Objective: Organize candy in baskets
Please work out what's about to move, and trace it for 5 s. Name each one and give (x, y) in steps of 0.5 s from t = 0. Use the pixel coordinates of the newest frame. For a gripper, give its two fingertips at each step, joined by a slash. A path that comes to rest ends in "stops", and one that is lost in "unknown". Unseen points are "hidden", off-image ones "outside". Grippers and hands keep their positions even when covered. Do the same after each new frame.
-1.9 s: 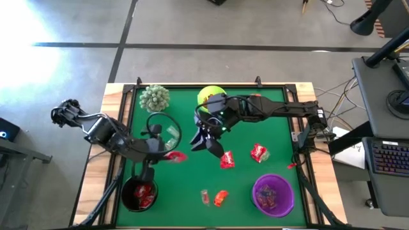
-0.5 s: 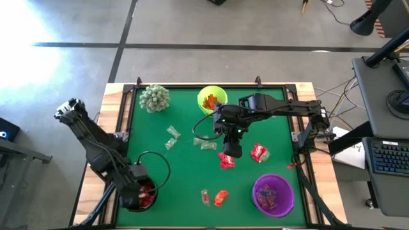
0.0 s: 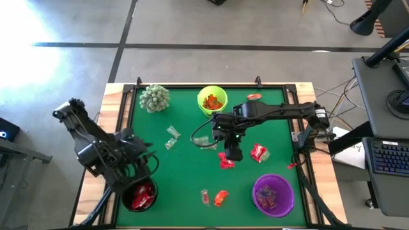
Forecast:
robot's left gripper: (154, 146)/(156, 152) (150, 128)/(153, 133) (143, 116)/(147, 122) (141, 114)/(144, 120) (141, 114)/(144, 119) (141, 114)/(144, 119) (141, 114)/(144, 119) (141, 114)/(144, 120) (141, 117)/(144, 122) (141, 116)/(144, 122) (141, 113)/(144, 118)
robot's right gripper: (226, 152)/(225, 148) (210, 151)/(209, 146) (206, 139)/(207, 135) (205, 143)/(206, 139) (208, 149)/(208, 145) (209, 147)/(210, 143) (212, 148)/(213, 144) (215, 144)/(215, 144) (225, 144)/(225, 144) (250, 154)/(250, 154) (276, 183)/(276, 183)

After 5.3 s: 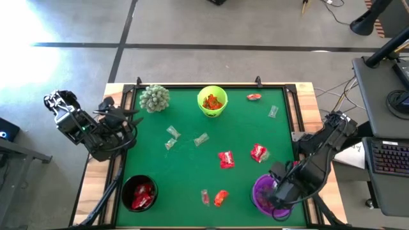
robot's left gripper: (141, 111)/(144, 117) (141, 113)/(144, 118) (142, 115)/(145, 121) (141, 115)/(144, 121) (140, 115)/(142, 121) stops
robot's right gripper: (285, 191)/(285, 191) (284, 192)/(287, 189) (263, 162)/(268, 160) (255, 137)/(261, 135) (251, 116)/(257, 113) (265, 106)/(271, 105) (265, 108)/(271, 108) (268, 112)/(273, 112) (271, 109)/(276, 109) (270, 109)/(275, 110) (273, 114)/(275, 114)

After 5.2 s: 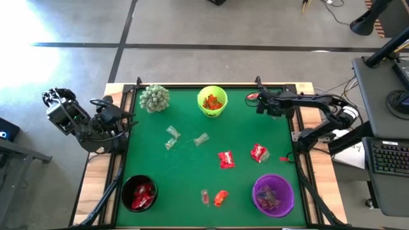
clear-wrapped candy: (274, 113) (271, 113) (268, 119) (264, 153) (274, 182) (273, 191) (270, 196) (268, 199) stops
robot's left gripper: (137, 116)/(139, 121) (137, 116)/(139, 121) (137, 116)/(139, 122) (138, 117)/(140, 123) (139, 119)/(142, 124) (141, 121)/(144, 126) (144, 125)/(147, 130) (149, 123)/(154, 127) (153, 128)/(157, 132) (163, 139)/(166, 143) (168, 145)/(171, 148)
robot's right gripper: (273, 114)/(273, 114) (270, 113)/(270, 113) (261, 128)/(261, 128) (262, 157)/(263, 157) (278, 187)/(278, 187) (277, 194)/(277, 193) (274, 196)/(275, 190) (260, 175)/(262, 170) (259, 169)/(261, 163) stops

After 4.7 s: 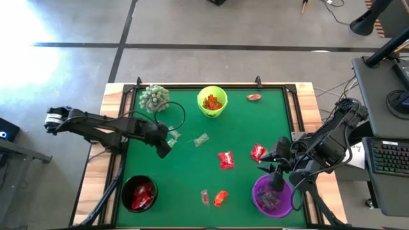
clear-wrapped candy: (170, 144) hidden hidden (176, 139) (183, 134) (190, 131) (193, 134) (194, 135) stops
robot's left gripper: (164, 141)/(167, 145) (167, 144)/(170, 148) (168, 144)/(169, 145) (170, 149)/(170, 149) (186, 140)/(186, 140) (189, 139)/(189, 139) (192, 141)/(192, 141) stops
robot's right gripper: (258, 167)/(260, 161) (258, 167)/(260, 161) (258, 167)/(260, 161) (258, 167)/(260, 161) (254, 170)/(255, 164) (237, 152)/(240, 144) (209, 153)/(212, 144) (199, 143)/(203, 136) (195, 139)/(199, 132) (192, 138)/(196, 131) (191, 136)/(192, 132)

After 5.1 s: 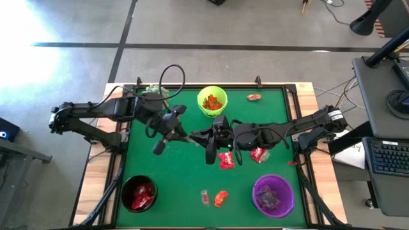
clear-wrapped candy: (192, 139) (193, 139) (208, 147) hidden hidden hidden hidden (266, 197) stops
robot's left gripper: (192, 142)/(192, 142) (191, 136)/(190, 138) (177, 134)/(175, 140) (173, 136)/(171, 141) (173, 137)/(171, 143) (174, 137)/(172, 142) (174, 137)/(172, 142) (188, 136)/(187, 141) (190, 139)/(190, 144) (209, 139)/(210, 148) (214, 146)/(211, 155)
robot's right gripper: (191, 135)/(192, 133) (192, 136)/(192, 136) (208, 142)/(208, 142) (240, 161)/(240, 161) (263, 182)/(263, 182) (279, 187)/(279, 187) (275, 189)/(279, 185) (260, 171)/(265, 167) (266, 161)/(271, 156) (267, 154)/(271, 149) (268, 152)/(272, 147)

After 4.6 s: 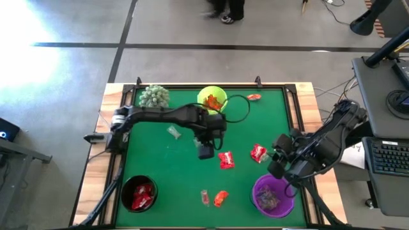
robot's left gripper: (210, 140)/(211, 149) (214, 146)/(211, 155) (216, 139)/(219, 148) (218, 141)/(225, 147) (213, 145)/(221, 150) (219, 150)/(228, 151) (225, 161)/(233, 162) (223, 165)/(230, 166) (226, 165)/(226, 165) (215, 168)/(215, 168) (204, 180)/(204, 180)

